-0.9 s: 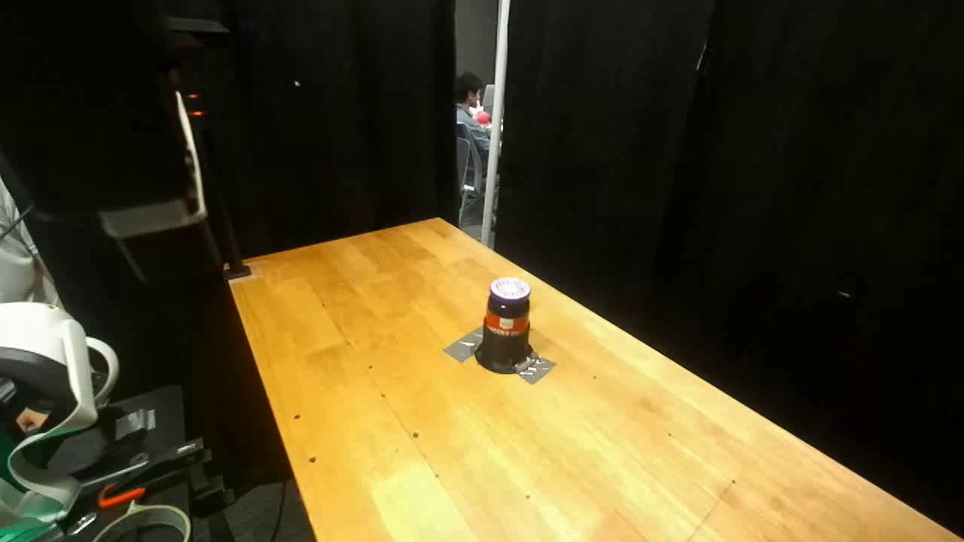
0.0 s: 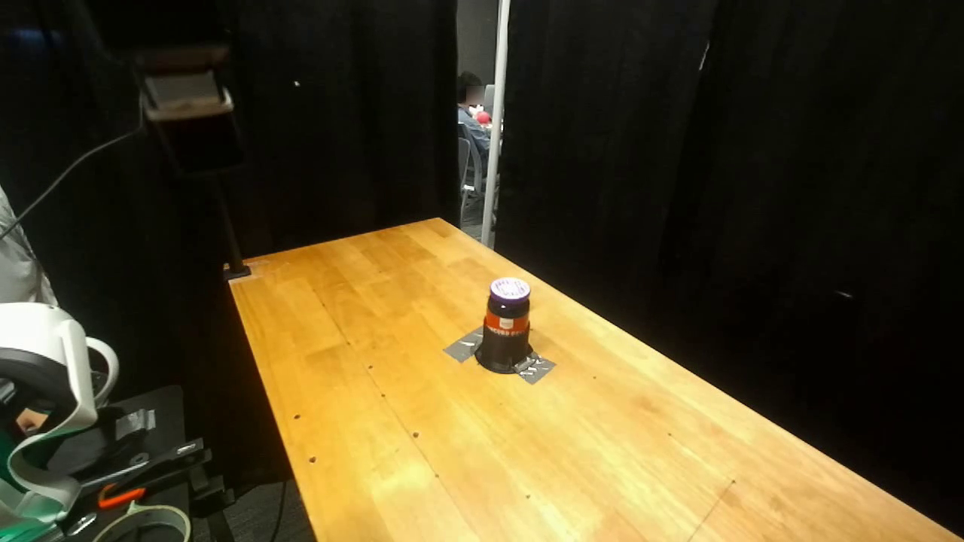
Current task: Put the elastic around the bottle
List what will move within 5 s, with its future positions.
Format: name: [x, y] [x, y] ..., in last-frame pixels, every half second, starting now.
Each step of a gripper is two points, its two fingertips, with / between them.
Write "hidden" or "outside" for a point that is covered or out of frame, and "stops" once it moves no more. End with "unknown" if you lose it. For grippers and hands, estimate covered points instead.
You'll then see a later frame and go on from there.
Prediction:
white elastic band: [187, 104] [261, 33] [321, 111] [390, 171] [443, 207] [489, 239] [520, 267] [524, 289] [524, 294] stops
gripper: [210, 179]/[184, 101] [297, 62]/[268, 79] [352, 134]/[319, 146] [420, 193]/[382, 187] [473, 232]/[434, 219] [515, 253]/[475, 239] [542, 281]/[502, 265] [542, 305]/[503, 286] [549, 313]/[511, 295] [554, 317]/[515, 299] [540, 316]/[503, 294]

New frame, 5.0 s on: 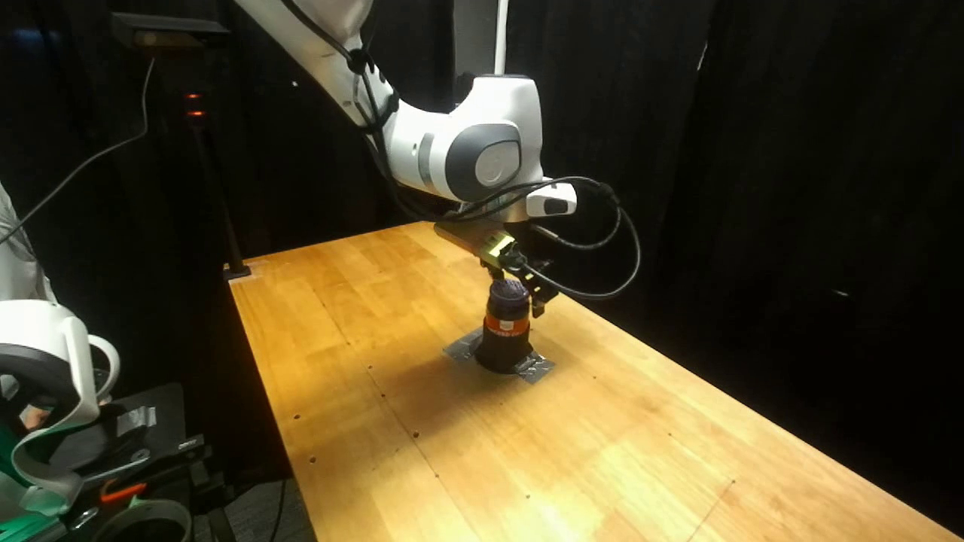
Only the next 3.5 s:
white elastic band: [518, 298] [493, 322] [484, 334] [474, 333] [468, 313] [471, 302] [483, 300] [481, 293]
gripper: [540, 316]/[503, 294] [510, 349]/[472, 319] [492, 354]/[469, 336] [471, 342]/[470, 342] [464, 323]/[463, 322] [469, 303]/[468, 302] [479, 302]/[477, 301] [479, 291]/[478, 290]

